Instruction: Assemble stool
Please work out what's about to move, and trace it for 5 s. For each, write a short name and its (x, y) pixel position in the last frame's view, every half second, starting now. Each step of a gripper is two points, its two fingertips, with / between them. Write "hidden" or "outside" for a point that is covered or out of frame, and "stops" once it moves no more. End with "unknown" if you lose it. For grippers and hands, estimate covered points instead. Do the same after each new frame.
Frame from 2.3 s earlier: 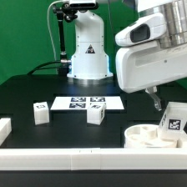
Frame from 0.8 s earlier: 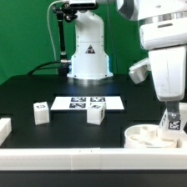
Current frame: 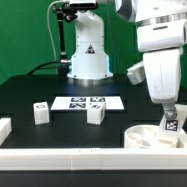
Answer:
white stool leg: (172, 125) (171, 125) (170, 125) (169, 125) (165, 124) (163, 124) (163, 123) (163, 124) stops
gripper: (171, 118)/(172, 112) (166, 119)/(175, 113) (160, 119)/(176, 114) (158, 117)/(178, 114) (156, 116)/(175, 115) (157, 115)/(173, 116) (159, 114)/(169, 117) (162, 114)/(168, 118) (167, 114)/(167, 119) (167, 109)/(167, 118) (166, 100)/(172, 106)

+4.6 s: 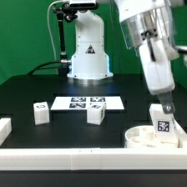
gripper: (168, 104)/(169, 113) (165, 100)/(174, 106) (163, 96)/outside (161, 96)/outside (164, 98)/outside (164, 99)/outside (168, 106)/(185, 97) (173, 117)/(178, 105) (164, 119)/(168, 111) (162, 118)/(166, 112) (159, 118)/(169, 112)

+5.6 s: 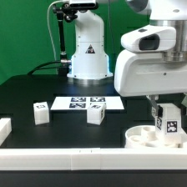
white stool leg: (169, 124) (169, 125) (170, 125) (172, 125) (174, 126) (175, 127) (174, 127) (171, 127) stops
gripper: (161, 116)/(179, 115) (161, 115)/(180, 117) (162, 114)/(180, 117) (164, 114)/(177, 119) (169, 114)/(176, 120) (174, 113)/(173, 120) (180, 113)/(175, 120) (183, 112)/(175, 123) (164, 100)/(162, 110) (163, 100)/(163, 110) (133, 99)/(144, 105)

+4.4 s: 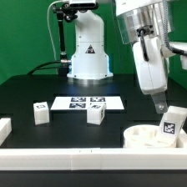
gripper: (164, 100)/(163, 110) (137, 98)/(149, 104) (123, 101)/(139, 106) (112, 103)/(135, 106) (94, 114)/(125, 113) (89, 115)/(121, 113) (74, 116)/(102, 117) (78, 115)/(105, 115) (80, 114)/(105, 115) (80, 112)/(104, 114) (80, 115)/(105, 116)

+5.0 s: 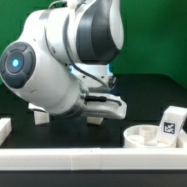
white stool leg: (96, 113) (97, 113) (98, 112) (98, 106) (109, 97) (112, 96) (112, 99) (108, 101) (103, 104) (115, 108) (128, 111)
gripper: (80, 115)/(105, 116) (83, 116)/(107, 118) (90, 117)/(102, 119) (91, 108)/(104, 109) (104, 98)/(118, 97) (102, 101)/(117, 100) (102, 100)/(118, 99) (97, 98)/(114, 97) (92, 97)/(111, 97) (113, 100)/(131, 101) (119, 103)/(136, 104)

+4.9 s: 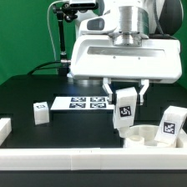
white stool leg: (125, 111) (140, 111) (139, 113) (138, 115) (137, 119) (138, 121) stops
gripper: (116, 103)/(134, 104) (133, 103)/(150, 104) (133, 104)/(150, 105) (130, 108)/(148, 109) (129, 113)/(146, 114) (129, 113)/(148, 114) (126, 102)/(160, 104) (126, 97)/(160, 97) (128, 100)/(162, 98) (126, 103)/(160, 100) (124, 104)/(146, 101)

